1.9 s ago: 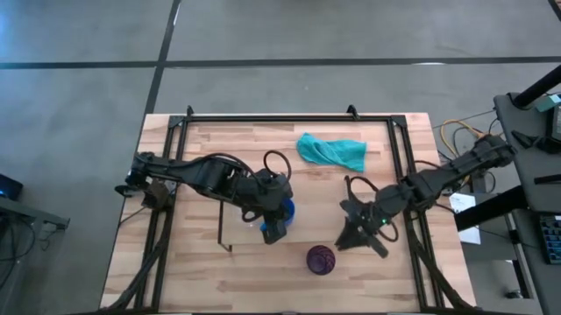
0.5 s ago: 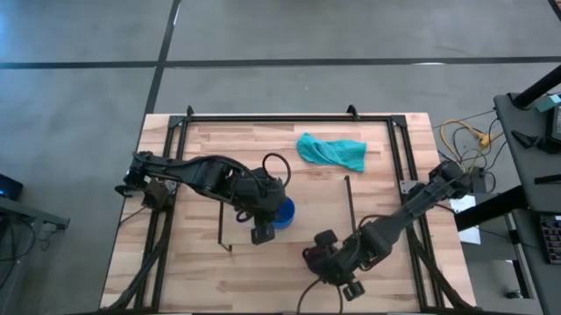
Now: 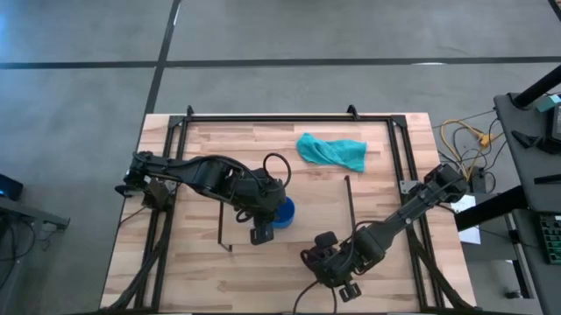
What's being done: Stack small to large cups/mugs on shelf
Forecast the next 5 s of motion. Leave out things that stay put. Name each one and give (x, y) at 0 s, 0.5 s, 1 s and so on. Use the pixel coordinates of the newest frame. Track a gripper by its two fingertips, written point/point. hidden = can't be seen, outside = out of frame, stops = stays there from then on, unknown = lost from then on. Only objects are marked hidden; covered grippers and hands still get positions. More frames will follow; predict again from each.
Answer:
purple tumbler: (321, 260) (321, 260) (321, 260) (334, 270) (331, 220) (330, 207) stops
robot's left gripper: (278, 211)/(279, 217) (279, 212)/(279, 217) (279, 212)/(279, 217) (279, 212)/(279, 217) (279, 213)/(280, 218) (279, 213)/(280, 218) (279, 213)/(280, 218) (279, 213)/(280, 218) (279, 213)/(280, 218) (277, 219)/(278, 224) (273, 232)/(274, 237)
robot's right gripper: (327, 279)/(323, 270) (326, 278)/(323, 271) (325, 273)/(325, 273) (339, 282)/(339, 282) (333, 235)/(333, 235) (327, 220)/(327, 220) (328, 222)/(328, 222) (329, 222)/(329, 221) (329, 224)/(328, 219) (326, 224)/(326, 217) (302, 225)/(301, 216)

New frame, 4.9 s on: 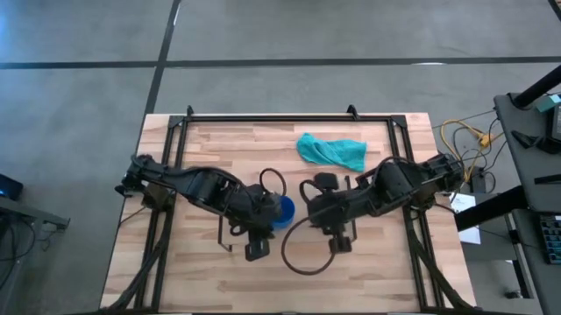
robot's left gripper: (273, 230)/(274, 235) (275, 234)/(277, 239) (270, 232)/(273, 236) (269, 231)/(271, 235) (274, 230)/(276, 235) (241, 189)/(242, 194) (198, 155)/(198, 160) (175, 133)/(175, 138) (175, 143)/(174, 147) (179, 158)/(178, 161) (189, 166)/(187, 170)
robot's right gripper: (310, 225)/(308, 217) (297, 216)/(295, 208) (297, 216)/(295, 208) (297, 216)/(295, 208) (307, 213)/(304, 204) (329, 202)/(328, 195) (369, 168)/(368, 161) (405, 150)/(403, 143) (407, 156)/(405, 152) (400, 169)/(397, 165) (390, 180)/(387, 176)

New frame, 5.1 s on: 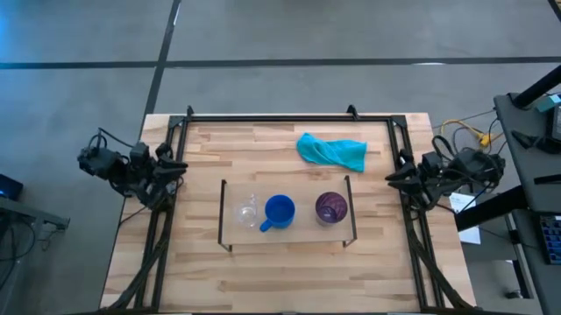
robot's left gripper: (191, 168)/(189, 172) (204, 180)/(202, 184) (211, 190)/(210, 194) stops
robot's right gripper: (387, 183)/(385, 179) (372, 194)/(370, 190) (367, 198)/(365, 195) (366, 200)/(364, 196) (361, 204)/(360, 200) (363, 212)/(361, 209) stops

